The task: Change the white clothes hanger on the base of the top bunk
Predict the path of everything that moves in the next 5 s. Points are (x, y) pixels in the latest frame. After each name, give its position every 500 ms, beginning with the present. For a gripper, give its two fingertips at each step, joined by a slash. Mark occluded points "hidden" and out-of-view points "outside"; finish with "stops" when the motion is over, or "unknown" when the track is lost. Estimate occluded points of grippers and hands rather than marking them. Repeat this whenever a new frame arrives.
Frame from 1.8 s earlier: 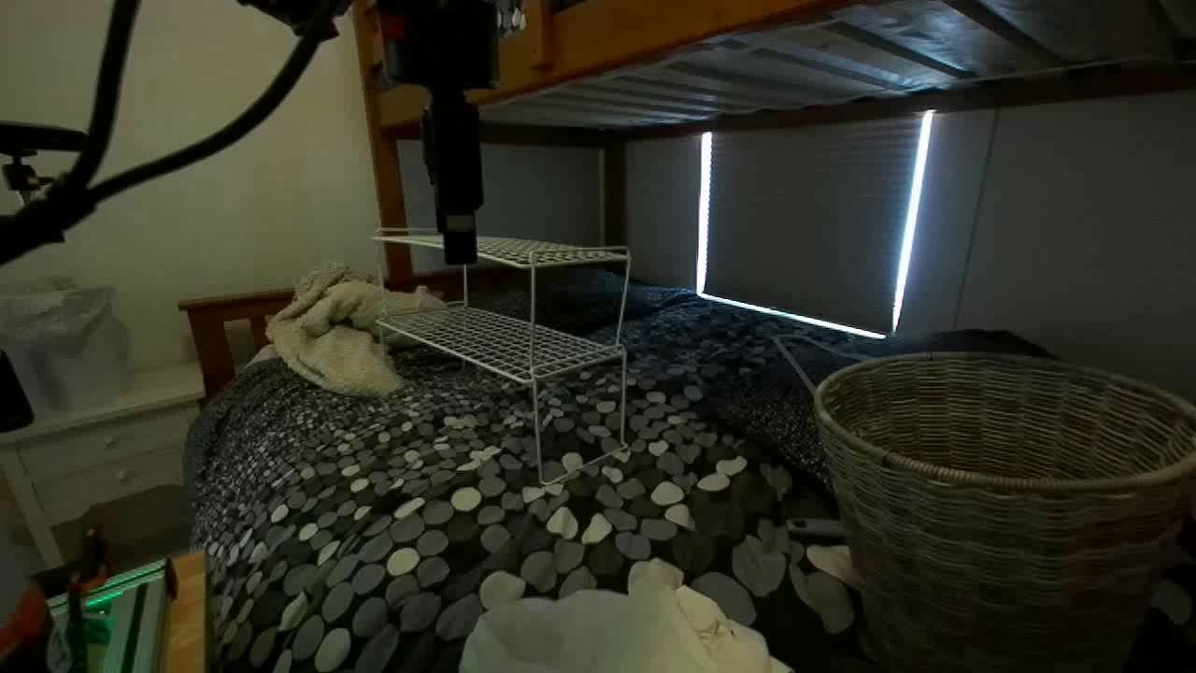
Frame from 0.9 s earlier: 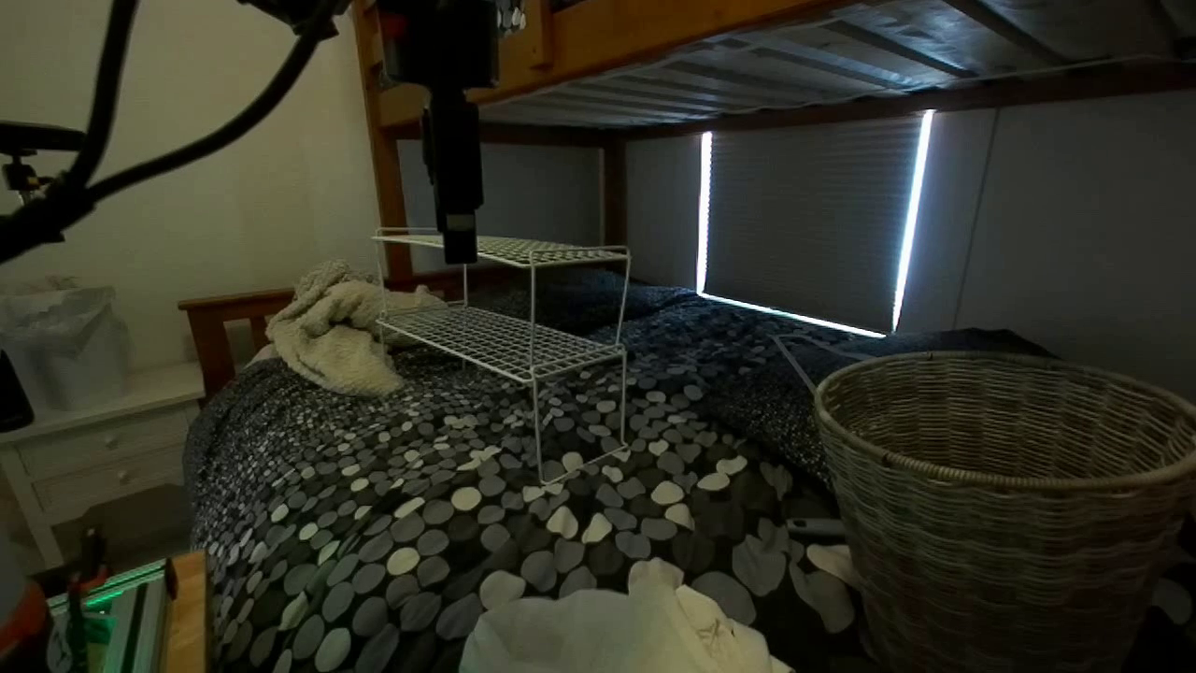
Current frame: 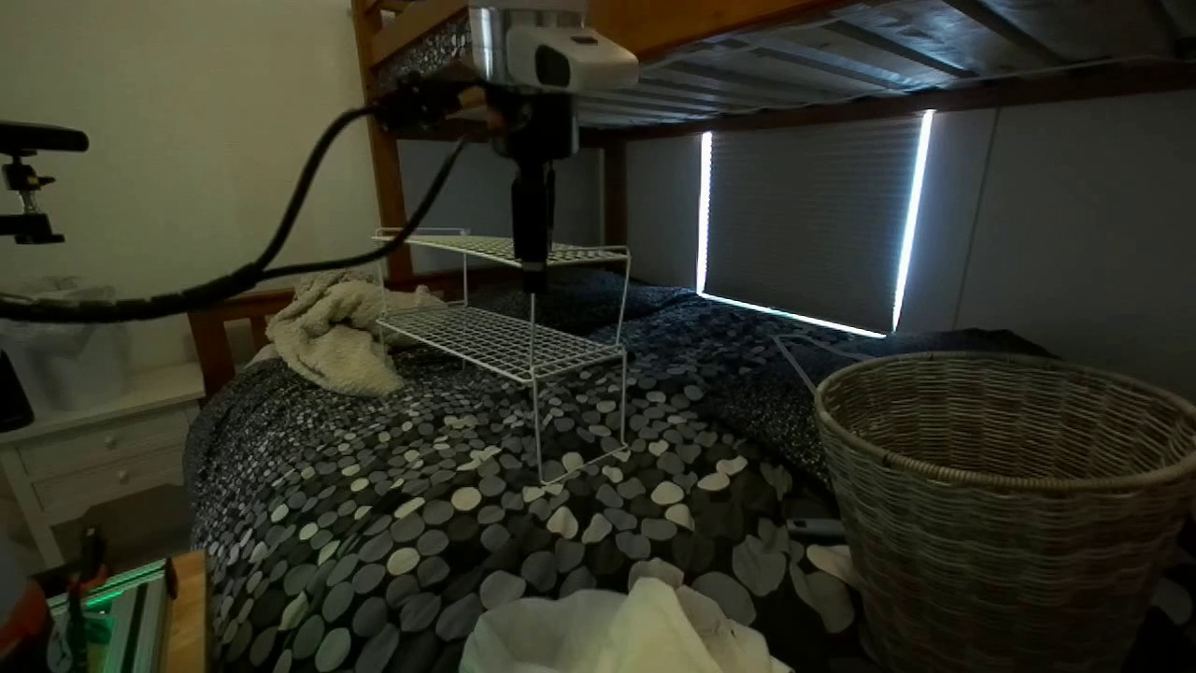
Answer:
gripper: (539, 295)/(544, 257) (591, 336)/(615, 297) (655, 355)/(684, 313) (658, 353)/(687, 310) (682, 359)/(719, 317) (717, 384)/(760, 345) (769, 388)/(811, 348) (809, 411)/(845, 376) (829, 445)/(868, 410) (827, 454)/(859, 427) (835, 448)/(847, 438)

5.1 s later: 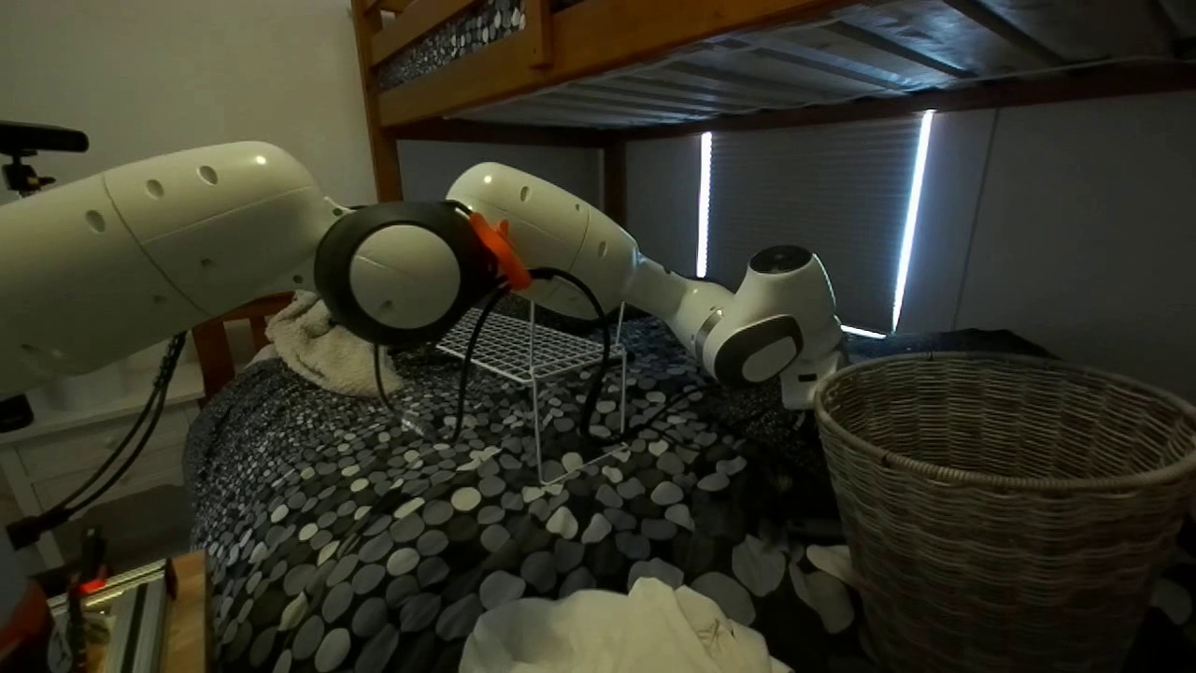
white clothes hanger: (835, 372) (825, 380) (814, 388) (806, 389) (800, 394) (784, 394) (772, 390) (750, 371) (745, 334) (780, 296) (763, 256)
gripper: (837, 444)/(843, 439) (832, 446)/(850, 430) (823, 446)/(860, 410) (824, 442)/(853, 411) (832, 441)/(840, 433) (828, 436)/(832, 432) (824, 440)/(829, 435) (803, 403)/(808, 397) (795, 351)/(799, 344) (845, 310)/(848, 301) (842, 263)/(846, 252)

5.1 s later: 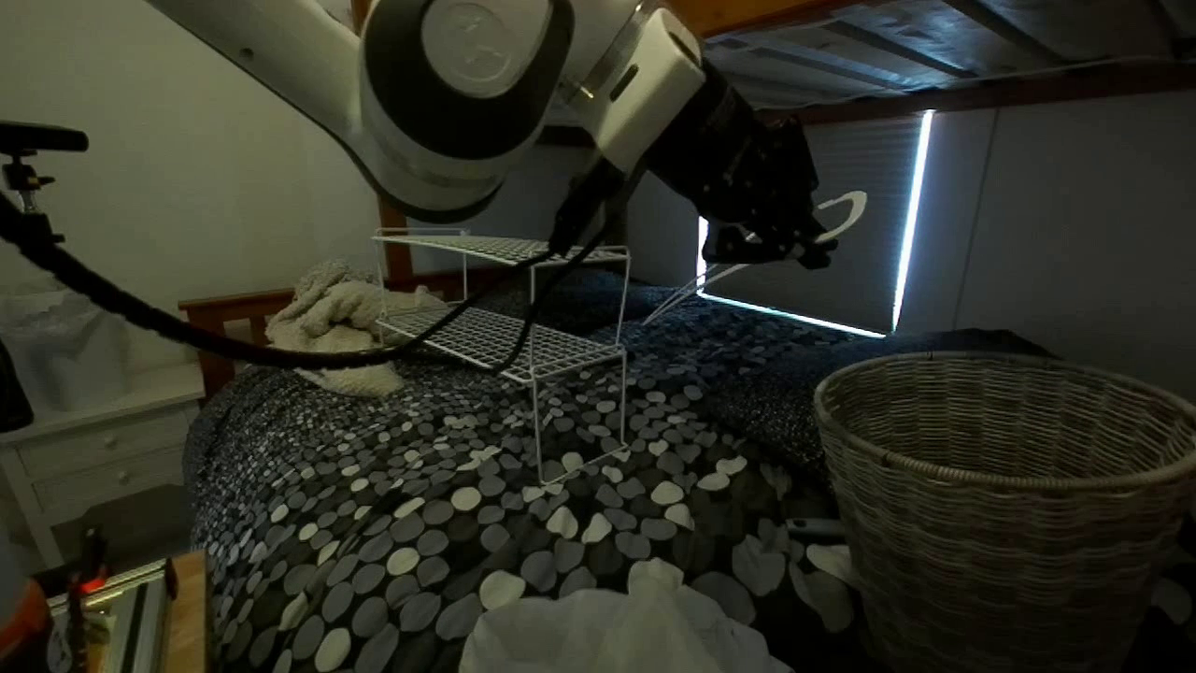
white clothes hanger: (759, 245) (707, 168) (656, 92) (656, 94) (648, 87) (655, 56) (685, 19) (722, 11) (755, 24) (772, 36) (813, 50)
gripper: (819, 263)/(824, 252) (721, 238)/(727, 226) (688, 151)/(694, 136) (687, 153)/(693, 138) (676, 145)/(681, 131) (694, 91)/(699, 76) (733, 23)/(738, 5) (790, 34)/(797, 15) (821, 70)/(829, 52) (837, 82)/(846, 65) (820, 123)/(830, 106)

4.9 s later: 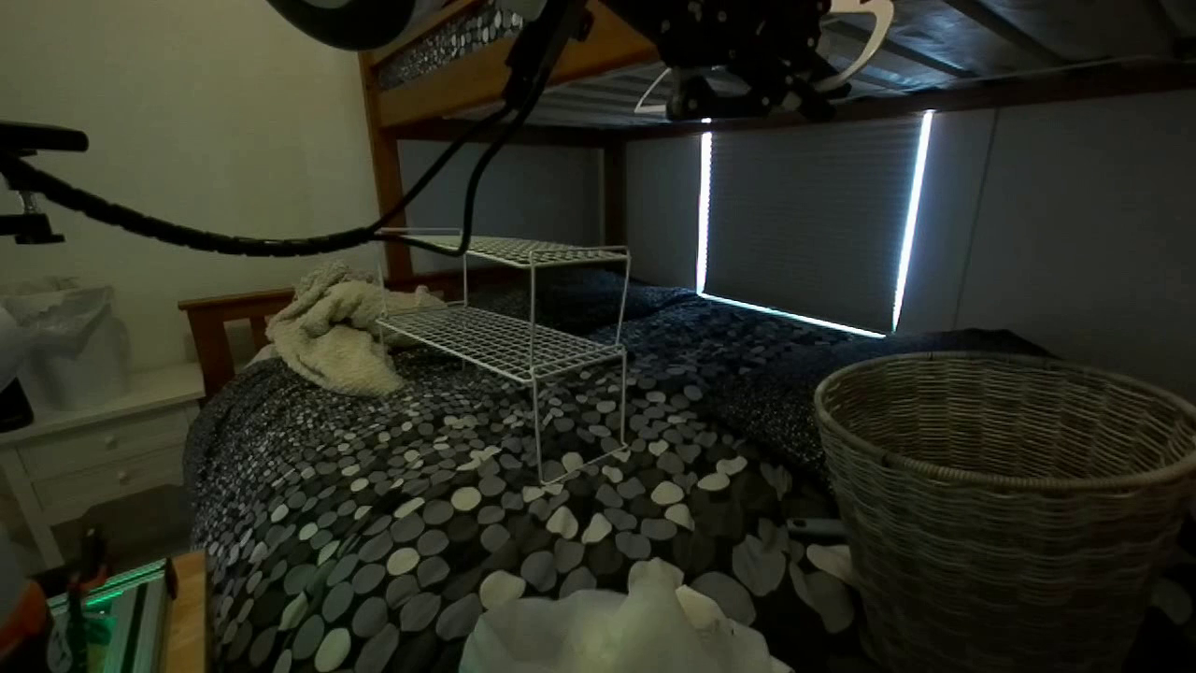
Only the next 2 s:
white clothes hanger: (783, 45) (884, 62) (850, 71) (864, 73) (865, 73)
gripper: (826, 116)/(835, 101) (782, 129)/(818, 66) (637, 159)/(696, 79) (541, 78)/(591, 22) outside

